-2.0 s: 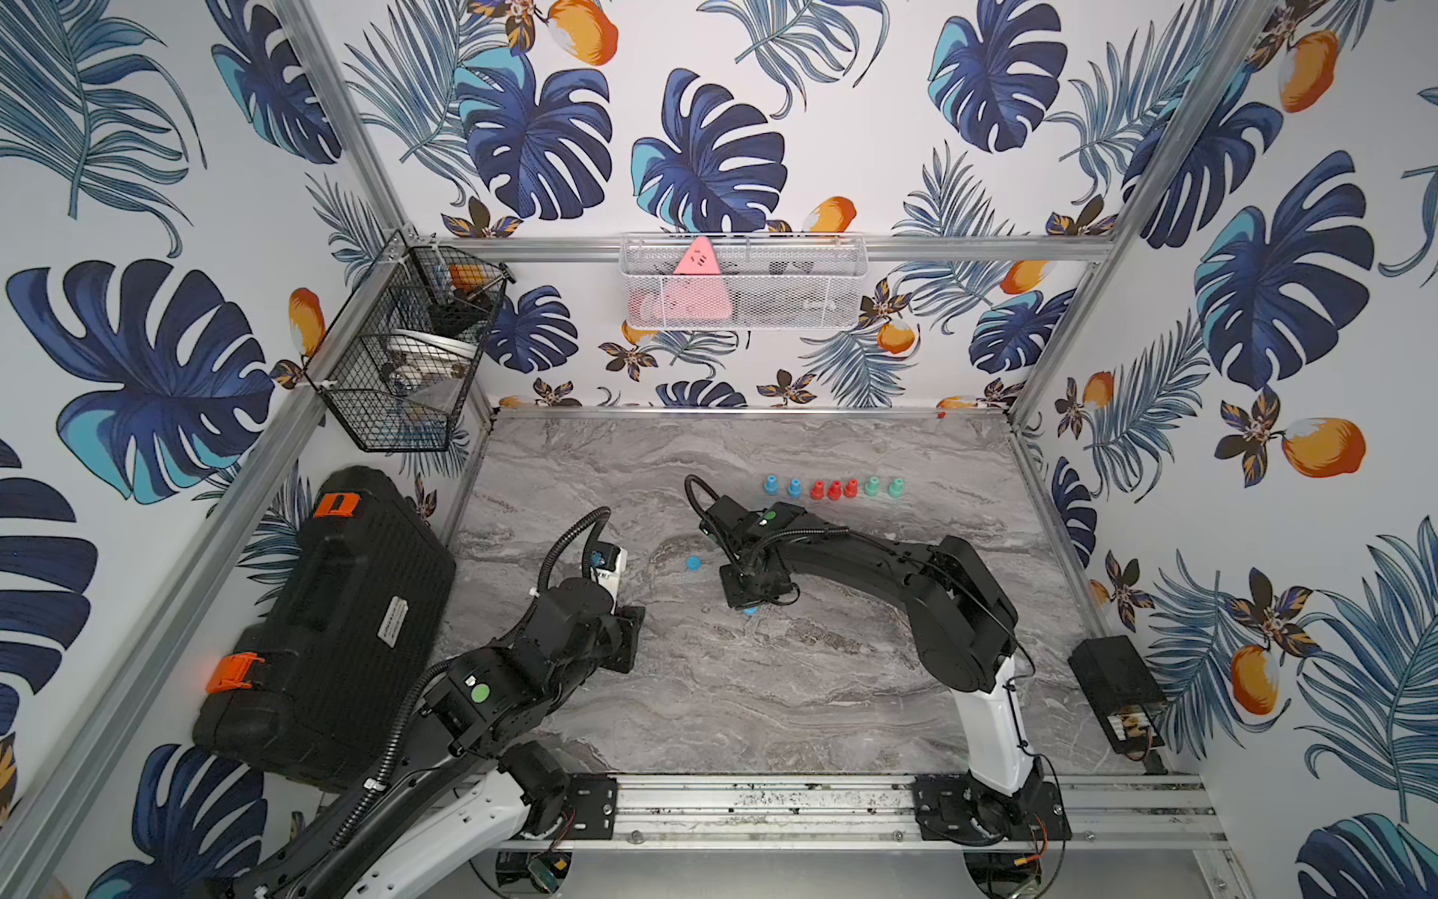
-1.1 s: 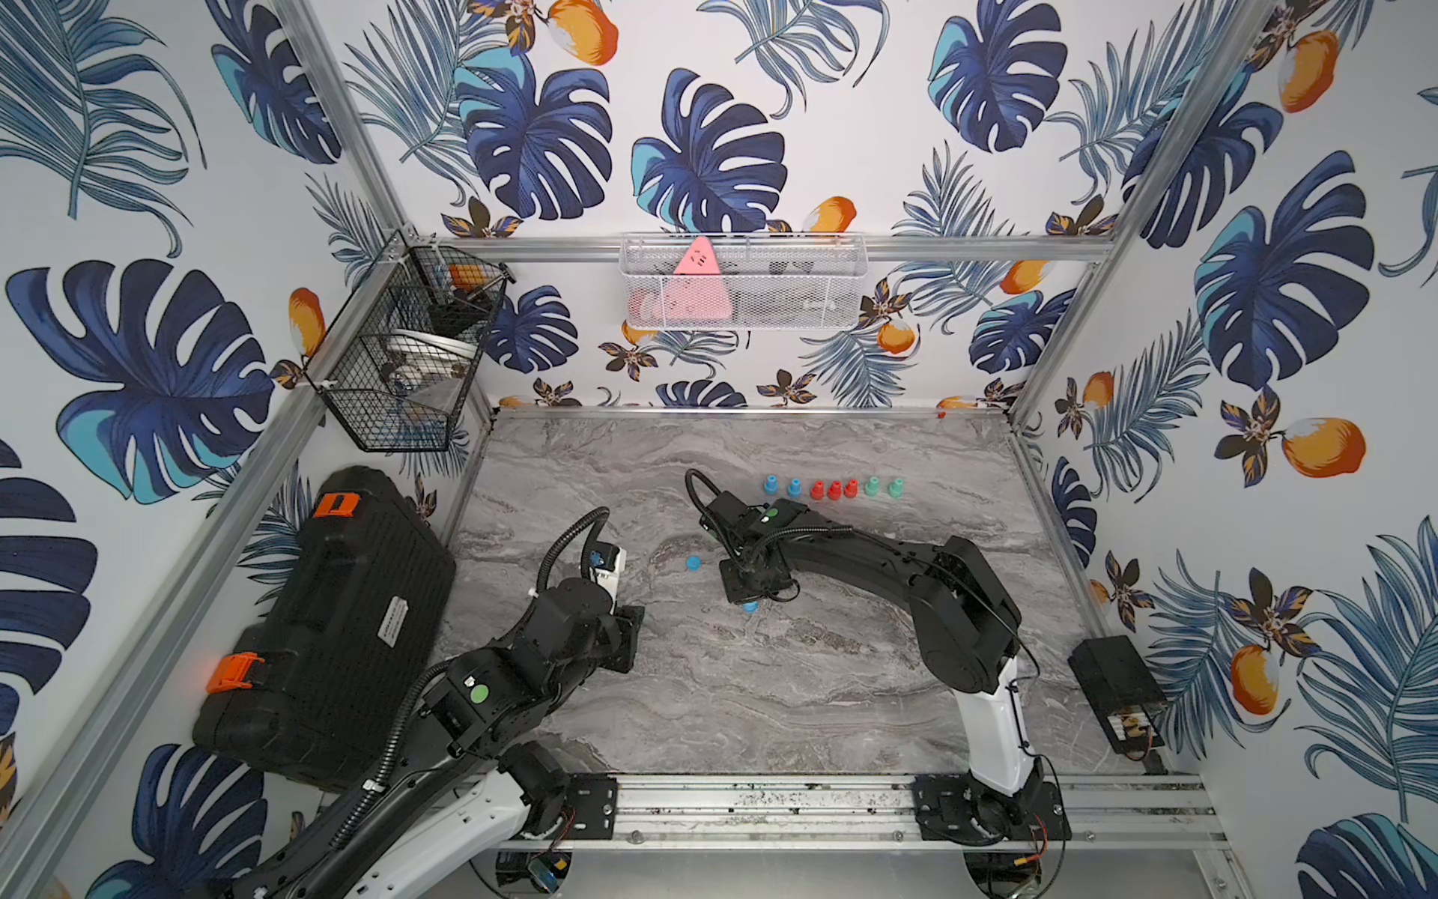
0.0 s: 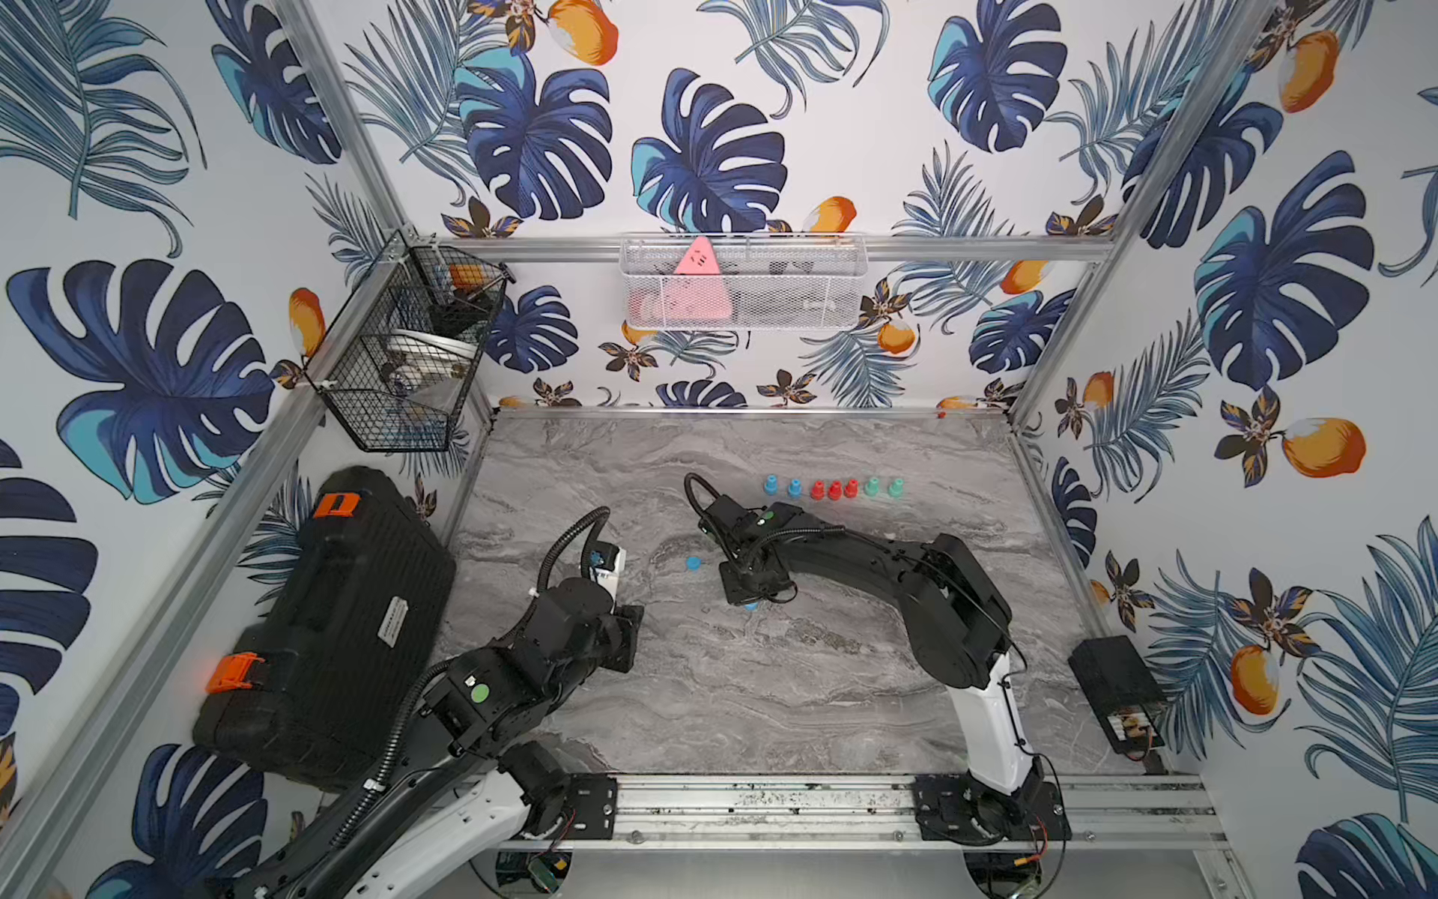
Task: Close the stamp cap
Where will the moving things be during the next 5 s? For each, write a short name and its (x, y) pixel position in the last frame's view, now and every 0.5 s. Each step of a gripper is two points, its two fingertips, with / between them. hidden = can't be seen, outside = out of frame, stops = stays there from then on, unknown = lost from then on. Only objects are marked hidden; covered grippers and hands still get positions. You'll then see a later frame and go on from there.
small blue stamp: (750, 602) (797, 559) (844, 528) stops
robot's left gripper: (616, 605)/(643, 611) (616, 605)/(643, 611) (621, 598)/(648, 604) (667, 580)/(692, 583) (687, 554)/(707, 553) (695, 553)/(713, 552) (739, 582)/(758, 584) (763, 575)/(784, 578) (753, 561)/(775, 564) (691, 559)/(714, 561) (657, 577)/(681, 578)
robot's right gripper: (745, 594)/(753, 592) (806, 545)/(814, 545) (841, 516)/(850, 517) (838, 513)/(864, 515) (856, 530)/(879, 532) (857, 534)/(880, 537) (865, 541)/(888, 544) (866, 554)/(889, 557) (866, 562)/(878, 563) (801, 566)/(809, 565) (749, 594)/(756, 592)

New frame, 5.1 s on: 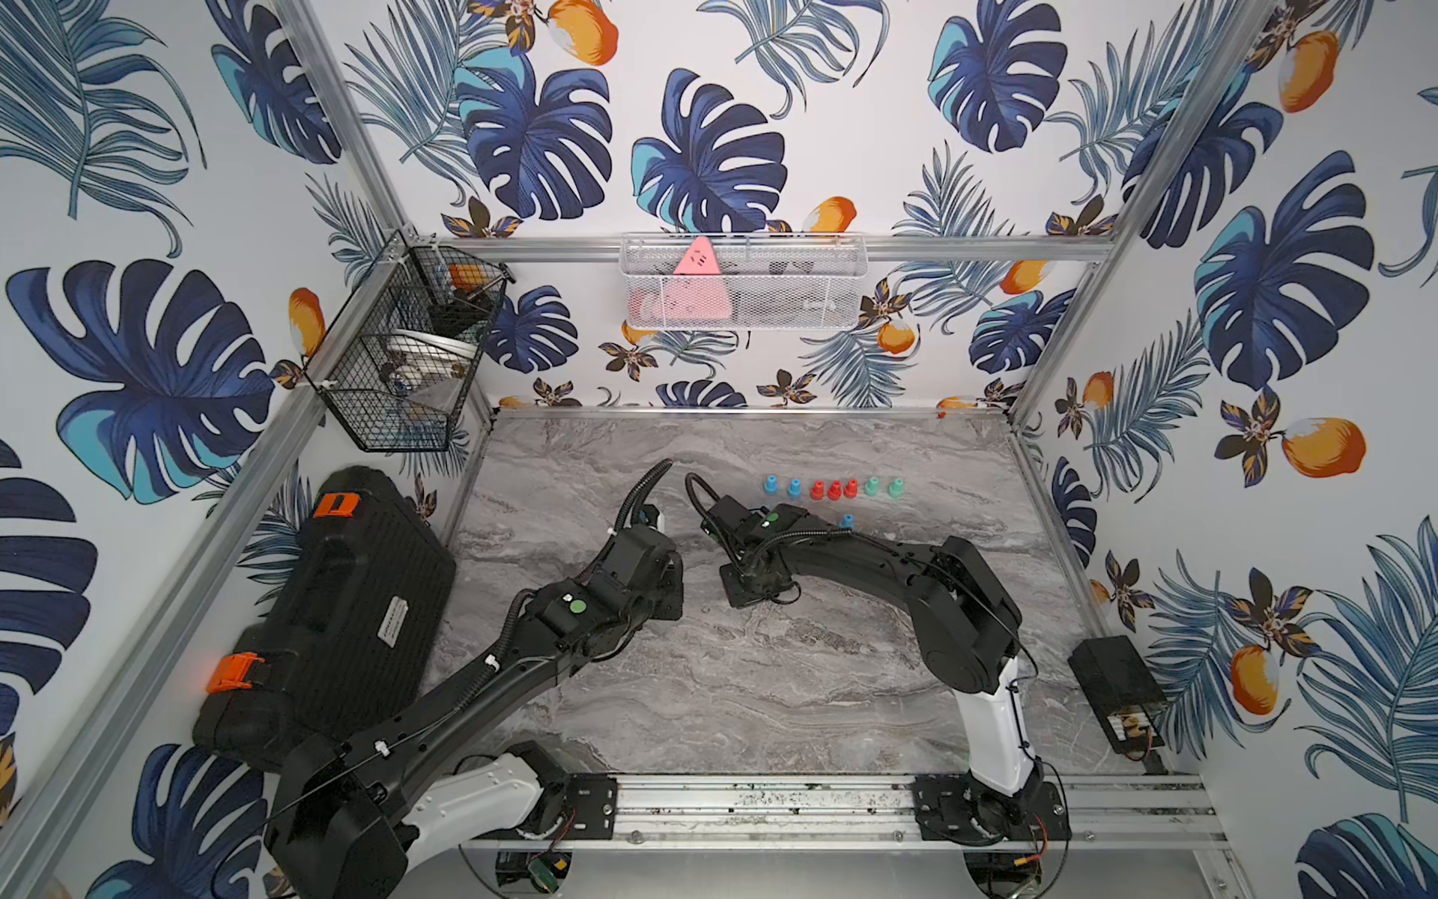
robot's left gripper: (655, 577)/(679, 578) (651, 579)/(674, 579) (650, 579)/(673, 580) (650, 580)/(673, 581) (650, 582)/(673, 582) (650, 582)/(673, 582) (649, 581)/(672, 581) (653, 578)/(676, 578) (655, 575)/(678, 575) (650, 567)/(675, 567) (634, 556)/(665, 556)
robot's right gripper: (745, 595)/(753, 593) (744, 594)/(751, 592) (746, 589)/(754, 586) (750, 593)/(757, 590) (748, 591)/(756, 589) (746, 589)/(754, 586) (746, 595)/(753, 593) (772, 552)/(779, 552) (787, 522)/(795, 522) (783, 522)/(806, 520) (790, 496)/(825, 494)

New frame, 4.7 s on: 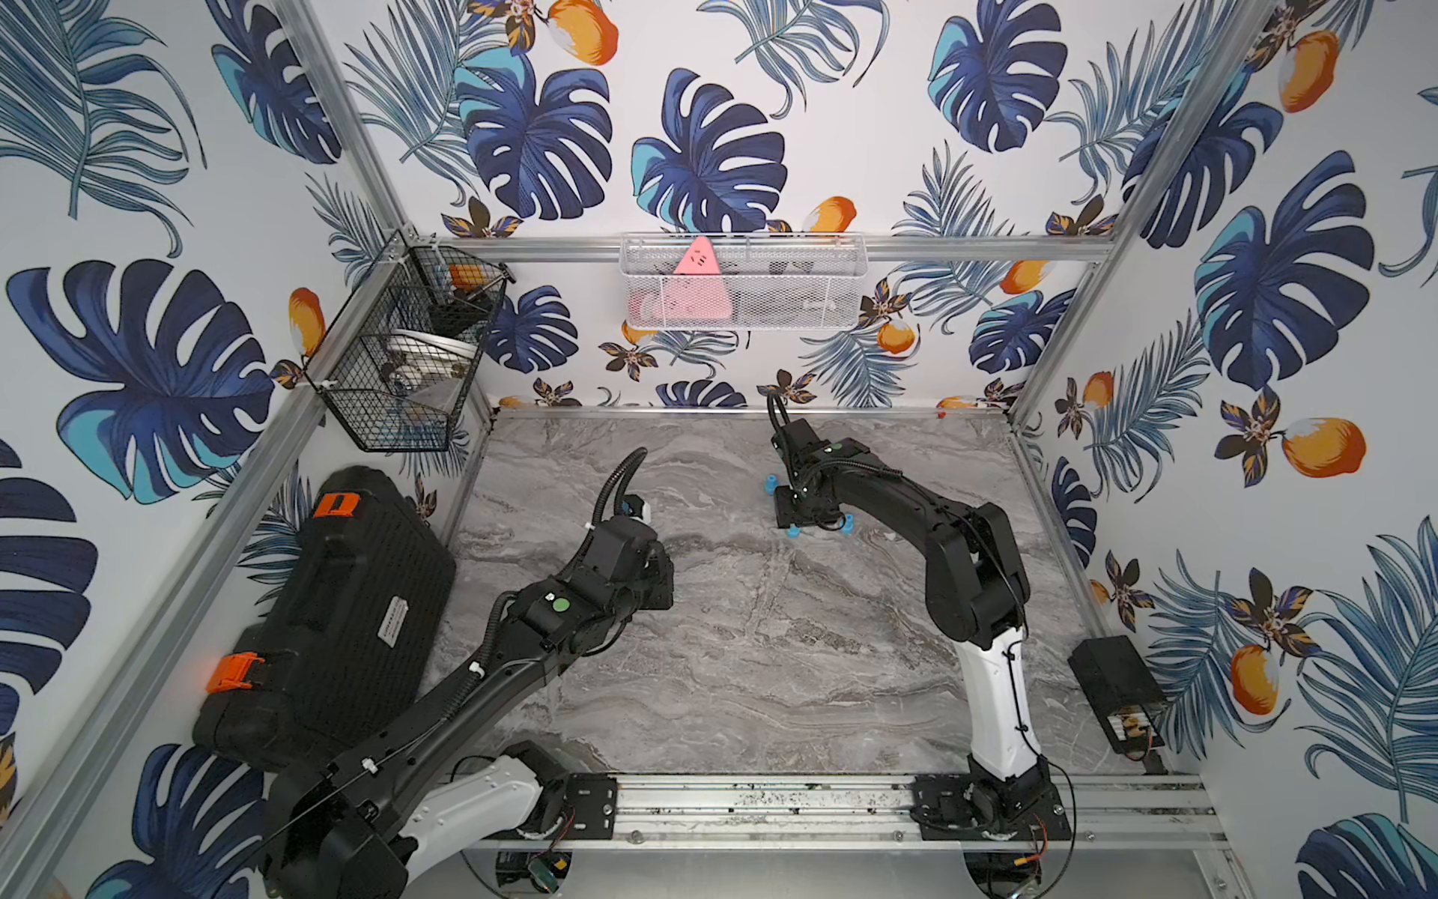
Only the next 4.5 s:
robot's left gripper: (647, 567)/(672, 567) (612, 542)/(653, 541) (566, 555)/(633, 557) (573, 561)/(637, 562) (566, 557)/(623, 557) (551, 545)/(607, 540) (560, 539)/(614, 538) stops
robot's right gripper: (782, 520)/(810, 518) (815, 493)/(858, 492) (901, 551)/(965, 560) (921, 580)/(988, 590) (927, 578)/(993, 588) (919, 593)/(982, 602) (929, 572)/(989, 585) (931, 543)/(988, 556) (923, 548)/(979, 560) (929, 529)/(981, 542)

